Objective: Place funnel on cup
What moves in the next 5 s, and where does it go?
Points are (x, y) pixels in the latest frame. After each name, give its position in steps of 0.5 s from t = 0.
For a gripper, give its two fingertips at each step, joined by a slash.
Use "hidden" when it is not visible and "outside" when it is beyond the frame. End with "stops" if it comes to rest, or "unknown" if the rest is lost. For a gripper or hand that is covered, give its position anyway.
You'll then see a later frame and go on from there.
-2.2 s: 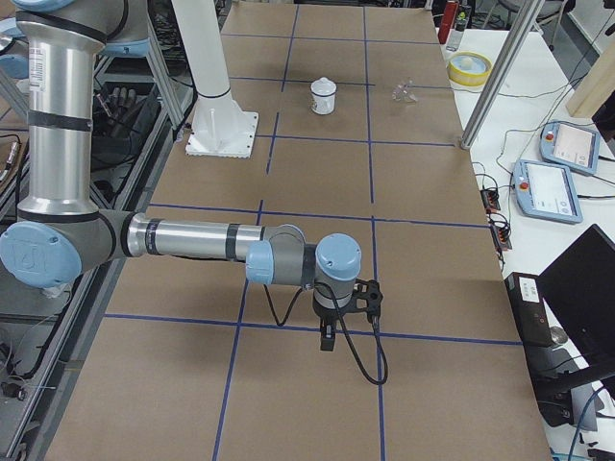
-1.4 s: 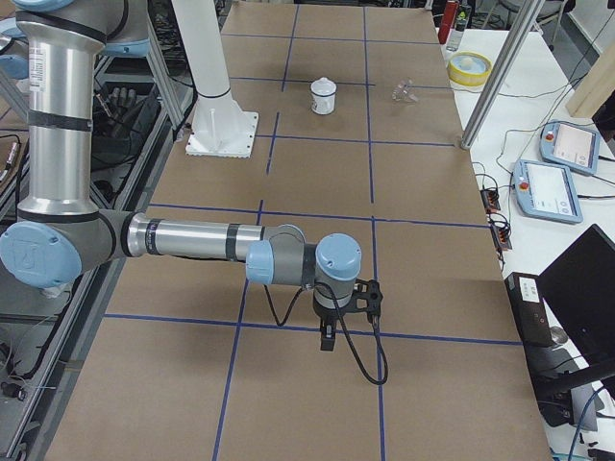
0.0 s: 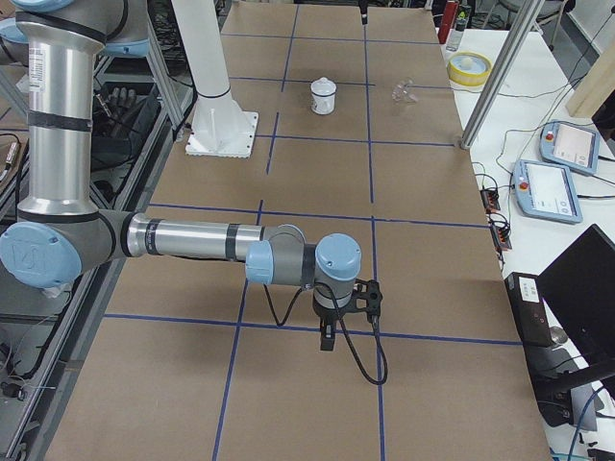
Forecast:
white cup lid: (324, 85) (324, 85) (324, 85) (324, 85) (324, 85) (324, 85) (324, 85) (324, 85) (324, 85) (320, 78) (316, 70)
robot's left gripper: (364, 23)/(363, 27) (347, 55)/(350, 63) (332, 73)/(336, 84) (327, 76)/(331, 87) (326, 76)/(330, 88) (324, 77)/(327, 88) (323, 77)/(326, 89) (321, 78)/(324, 90) (319, 80)/(322, 91) (319, 81)/(320, 85) (319, 77)/(320, 81)

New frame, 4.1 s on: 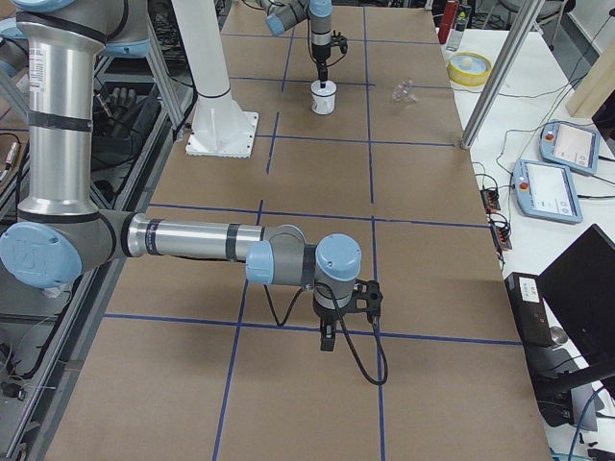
white cup lid: (324, 85) (320, 77) (316, 69) (312, 60) (311, 70) (311, 82) stops
robot's left gripper: (319, 80)/(322, 91) (318, 80)/(320, 85) (318, 76)/(319, 80) (308, 56)/(308, 59) (308, 68)/(308, 72) (309, 81)/(309, 85) (309, 81)/(309, 86) (317, 70)/(318, 78) (345, 55)/(352, 60) (373, 71)/(388, 67) (393, 82)/(409, 73)

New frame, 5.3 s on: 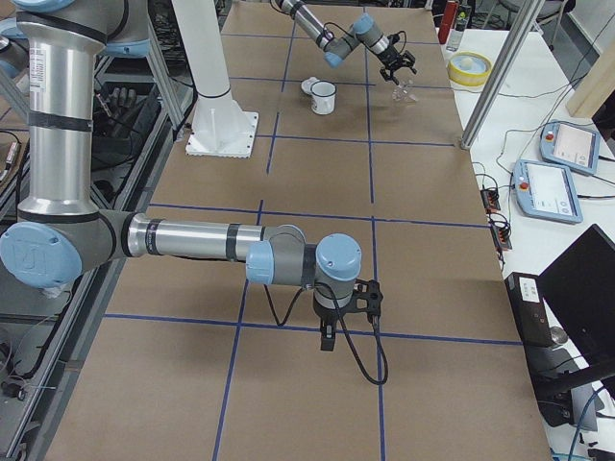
clear funnel: (405, 92) (406, 91) (407, 91) (413, 80) (408, 59) (375, 38) (344, 38) (327, 59) (320, 74) (322, 80) (324, 86)
robot's left gripper: (397, 87)/(413, 77) (399, 89)/(414, 80) (408, 87)/(412, 84) (420, 72)/(421, 71) (422, 51)/(423, 51) (391, 30)/(391, 30) (355, 41)/(356, 41) (329, 66)/(330, 67) (327, 85)/(328, 85) (330, 93)/(331, 93) (329, 94)/(330, 95)

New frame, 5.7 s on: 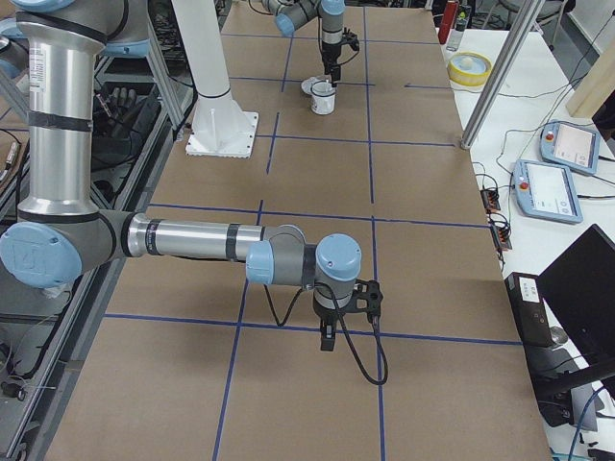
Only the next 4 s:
robot's left gripper: (326, 80)/(332, 90) (347, 40)/(348, 50) (351, 8)/(348, 18) outside stops

